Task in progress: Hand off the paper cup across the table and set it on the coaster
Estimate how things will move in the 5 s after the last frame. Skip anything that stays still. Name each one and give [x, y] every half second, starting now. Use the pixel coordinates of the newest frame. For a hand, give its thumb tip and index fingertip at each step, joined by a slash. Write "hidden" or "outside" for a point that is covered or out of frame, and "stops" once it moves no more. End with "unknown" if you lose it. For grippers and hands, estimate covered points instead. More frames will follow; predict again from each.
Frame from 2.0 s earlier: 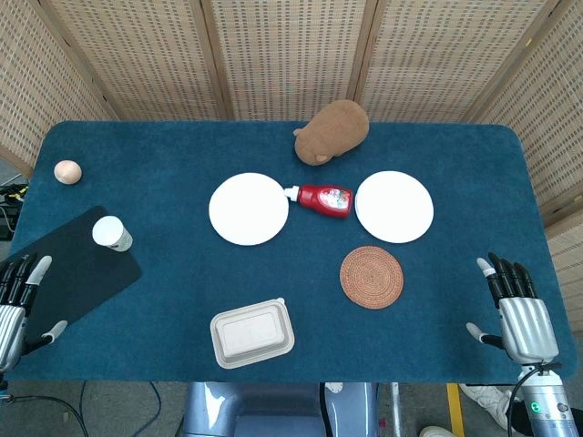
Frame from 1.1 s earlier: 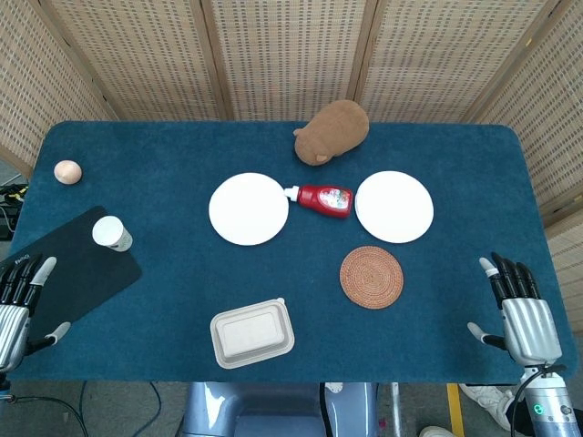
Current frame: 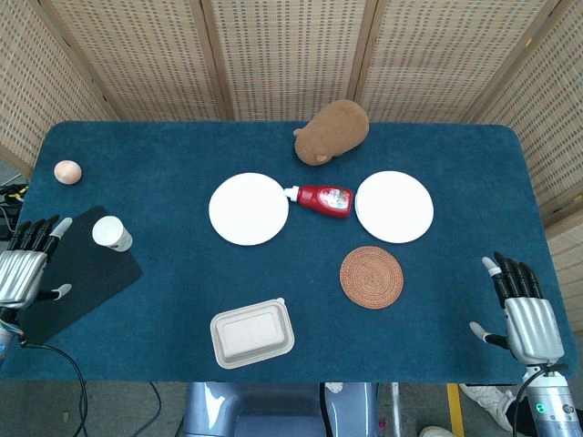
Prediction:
white paper cup: [112, 234] [112, 234] [112, 234] [112, 234] [113, 237] [120, 236] [147, 228] [202, 224] [247, 238] [261, 250] [255, 251]
left robot hand: [70, 286]/[71, 218] [72, 267]/[78, 204] [90, 262]/[100, 203] [101, 258]/[112, 203] [108, 252]/[113, 214] [115, 247]/[119, 215] [141, 240]/[149, 206] [194, 236]/[208, 203] [238, 250]/[256, 218] [255, 262]/[276, 226] [247, 262]/[269, 214]
right robot hand: [471, 323]/[483, 258] [472, 322]/[485, 258] [473, 322]/[487, 257] [472, 321]/[485, 257] [471, 321]/[484, 257] [471, 321]/[485, 257] [474, 321]/[490, 256] [484, 319]/[504, 254] [492, 316]/[517, 252] stops

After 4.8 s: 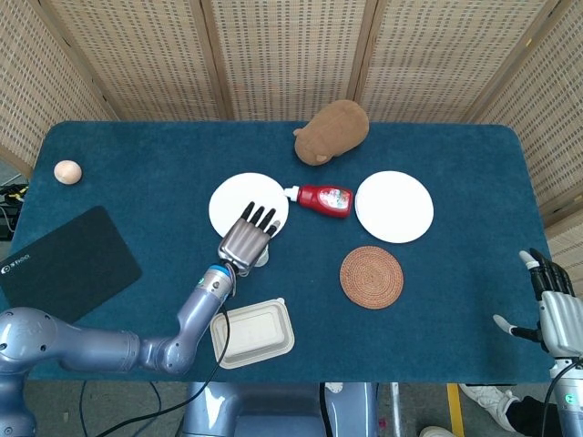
left robot hand: [256, 265]/[279, 221] [234, 258]/[254, 203] [197, 252]/[215, 186] [115, 274]/[115, 208] [59, 304]/[41, 239] [44, 318]/[23, 254] [42, 318]/[19, 255] [39, 316]/[14, 252] [41, 316]/[18, 252] stops
right robot hand: [494, 316]/[520, 252] [492, 316]/[518, 252] [489, 316]/[512, 252] [477, 319]/[495, 253] [446, 314]/[453, 249] [367, 298]/[353, 233] [283, 287]/[253, 227] [253, 281]/[223, 229] [259, 276]/[234, 228] [267, 274]/[246, 231] [270, 274]/[252, 237]

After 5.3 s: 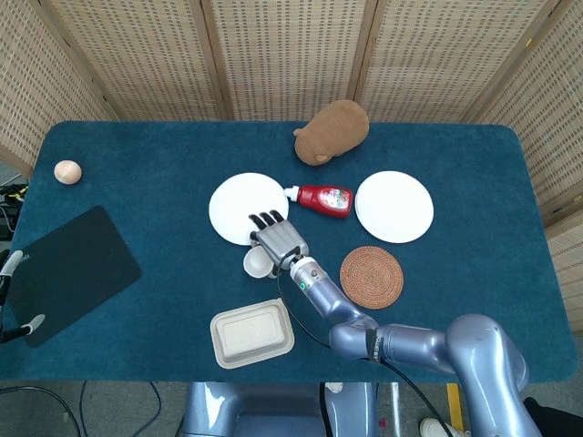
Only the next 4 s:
white paper cup: [260, 260] [277, 253] [334, 252] [374, 265] [373, 272] stops
left robot hand: [44, 316]/[22, 251] [45, 316]/[23, 251] [46, 315]/[24, 251] [51, 317]/[32, 252] [55, 316]/[37, 252] [56, 317]/[40, 253] stops
right robot hand: [270, 275]/[252, 239] [289, 267]/[271, 230] [345, 268]/[330, 229] [384, 284]/[371, 243] [381, 290]/[369, 249] [377, 292]/[366, 251] [387, 287]/[375, 229] [424, 286]/[418, 225] [454, 306]/[460, 243]

